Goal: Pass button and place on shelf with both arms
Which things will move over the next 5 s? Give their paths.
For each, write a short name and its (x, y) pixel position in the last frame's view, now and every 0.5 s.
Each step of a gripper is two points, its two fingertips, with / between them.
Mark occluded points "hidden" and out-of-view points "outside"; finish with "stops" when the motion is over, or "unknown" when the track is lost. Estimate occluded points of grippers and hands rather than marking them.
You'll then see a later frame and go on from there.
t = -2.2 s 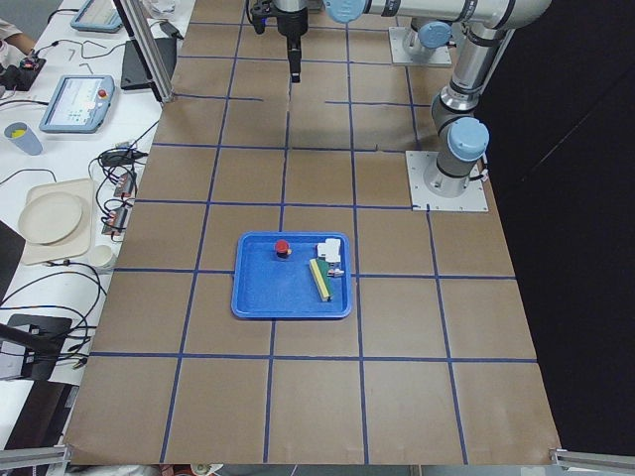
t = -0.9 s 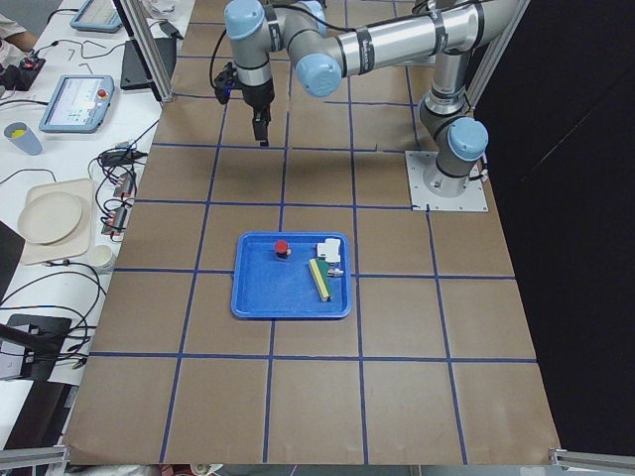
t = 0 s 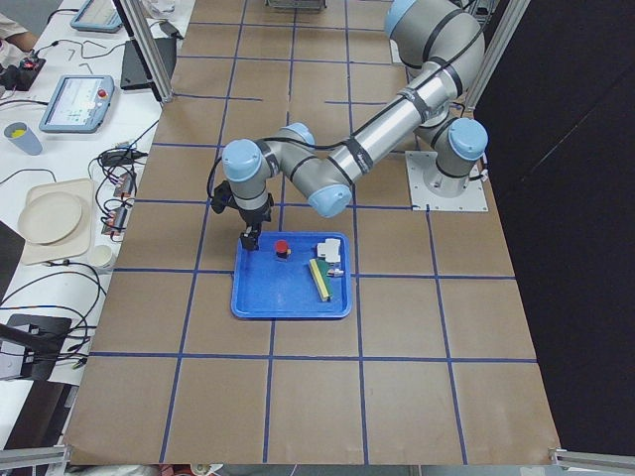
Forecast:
red push button: (283, 249) (283, 249) (283, 249) (283, 249) (283, 249) (283, 248) (285, 231) (294, 176) (305, 113) (316, 51) (324, 27)
robot's left gripper: (256, 247)/(267, 221) (269, 256)/(278, 230) (279, 256)/(288, 231) (281, 258)/(289, 236) (280, 258)/(287, 239) (279, 256)/(284, 244) (280, 243)/(285, 232) (297, 160)/(300, 148) (308, 91)/(310, 77) (316, 56)/(317, 42) (328, 33)/(329, 20)

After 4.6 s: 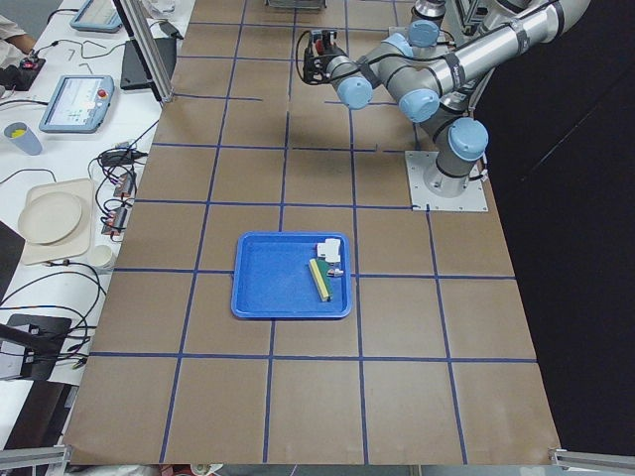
red push button: (319, 38) (326, 24) (333, 11) (336, 6) stops
robot's left gripper: (318, 51)/(319, 38) (331, 28)/(332, 15) (336, 21)/(339, 7) (337, 19)/(339, 5) stops
robot's right gripper: outside outside outside outside outside (326, 1)/(353, 2) (329, 2)/(356, 3) (334, 0)/(361, 1) (334, 2)/(361, 2) (335, 5)/(362, 5) (342, 6)/(357, 7)

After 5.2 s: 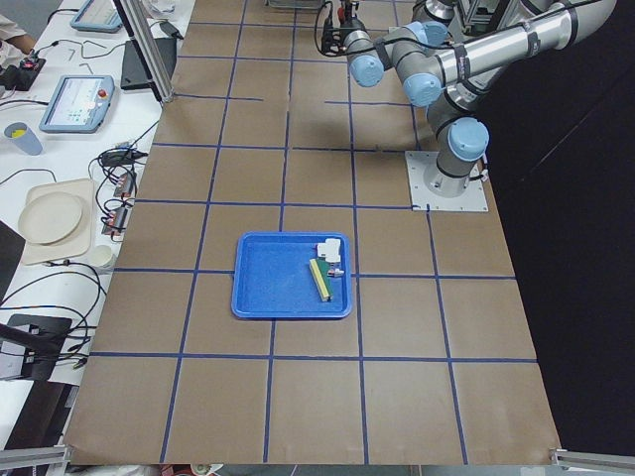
robot's left gripper: (341, 17)/(343, 4) (341, 17)/(343, 4) (341, 18)/(343, 4) (339, 28)/outside (331, 53)/(333, 22) (314, 96)/(312, 67) (286, 119)/(284, 92) (274, 109)/(276, 88) (279, 94)/(282, 73) (297, 99)/(297, 77) (297, 99)/(298, 77)
robot's right gripper: (344, 6)/(355, 6) (342, 5)/(353, 5) (341, 4)/(352, 5) (340, 4)/(351, 4) outside outside outside outside outside outside outside

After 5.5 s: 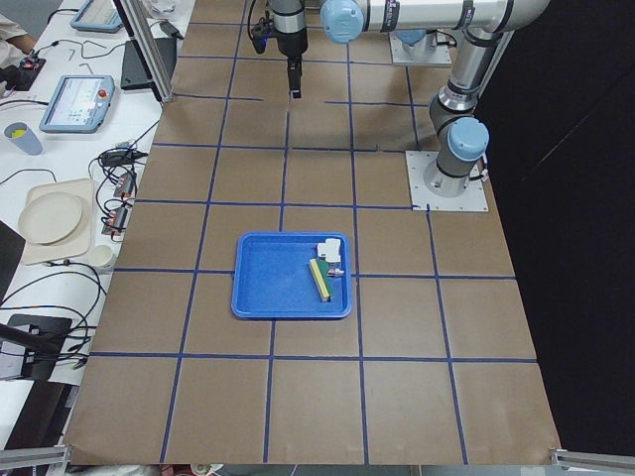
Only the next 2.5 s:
robot's left gripper: (297, 98)/(298, 78) (297, 97)/(298, 77) (297, 96)/(298, 75) (298, 92)/(298, 71) (299, 89)/(297, 68) (299, 84)/(297, 63)

